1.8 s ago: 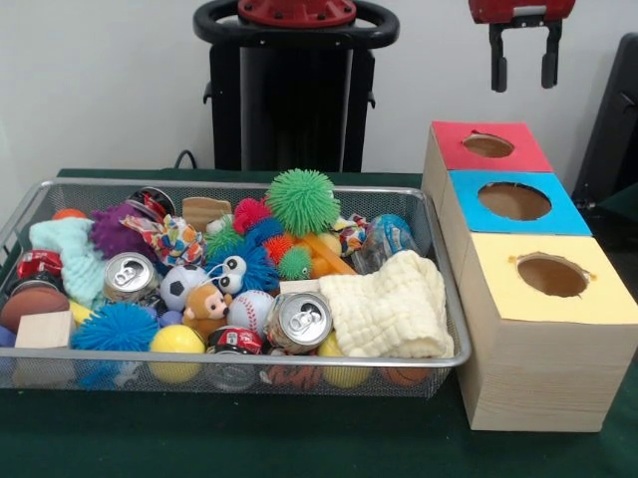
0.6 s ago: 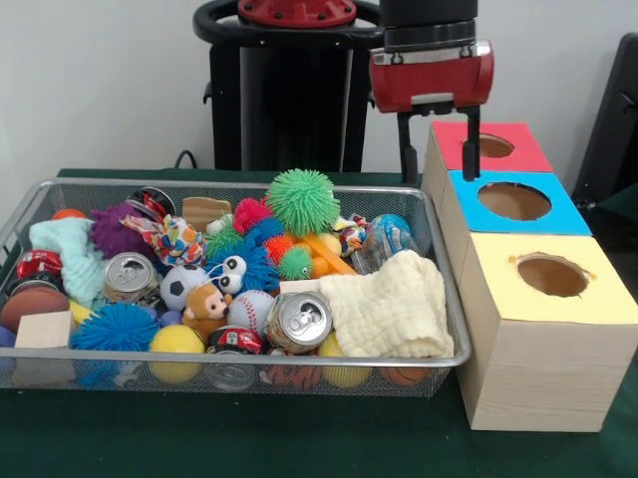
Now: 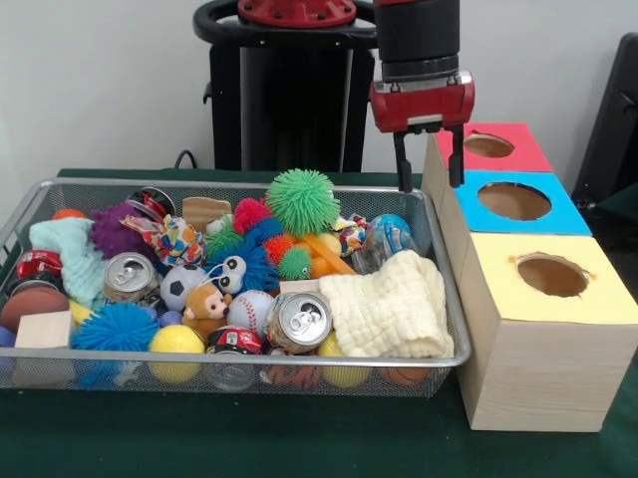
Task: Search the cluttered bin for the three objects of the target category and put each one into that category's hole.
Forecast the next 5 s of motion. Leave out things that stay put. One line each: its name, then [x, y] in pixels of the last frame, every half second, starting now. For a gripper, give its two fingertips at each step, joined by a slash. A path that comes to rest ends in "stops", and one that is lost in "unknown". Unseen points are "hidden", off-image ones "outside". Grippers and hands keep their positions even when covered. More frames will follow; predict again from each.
gripper: [445, 185]/[409, 189] [397, 195]/[365, 200] [350, 195]/[320, 200] [364, 217]/[336, 223] [364, 226]/[336, 232] [364, 224]/[335, 229] [369, 211]/[340, 215] [379, 200]/[348, 202] [381, 208]/[350, 211] [372, 223]/[339, 225] [376, 231]/[343, 233]

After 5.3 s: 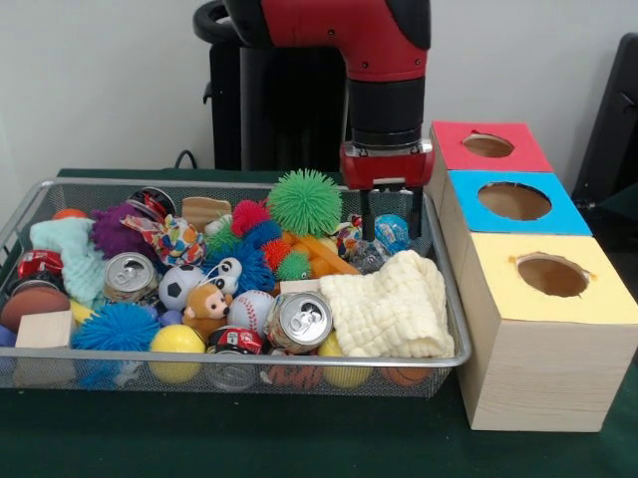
crushed clear plastic bottle: [377, 249] [373, 248] [368, 250] [369, 250] [370, 248] [367, 244] stops
gripper: [409, 236]/[376, 239] [407, 249]/[407, 249] [383, 276]/[383, 276] [387, 278]/[355, 280] [386, 270]/[354, 272] [372, 251]/[368, 251] [370, 251]/[370, 251] [372, 252]/[352, 253] [358, 231]/[324, 232] [348, 208]/[312, 209] [385, 212]/[350, 213]

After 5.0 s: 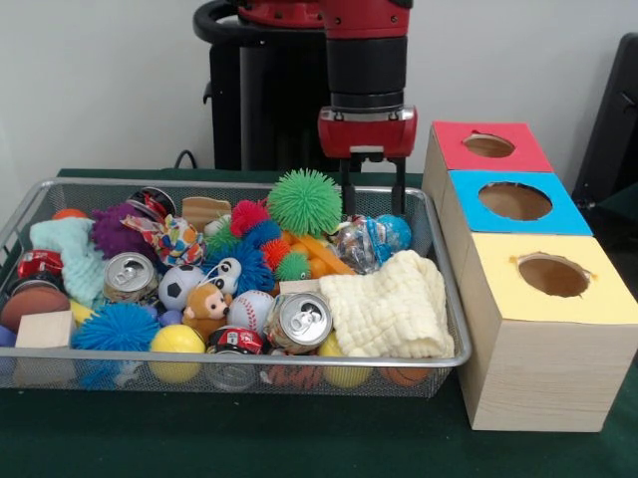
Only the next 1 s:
gripper: [385, 212]/[350, 213] [372, 213]/[338, 209] [322, 195]/[292, 186]

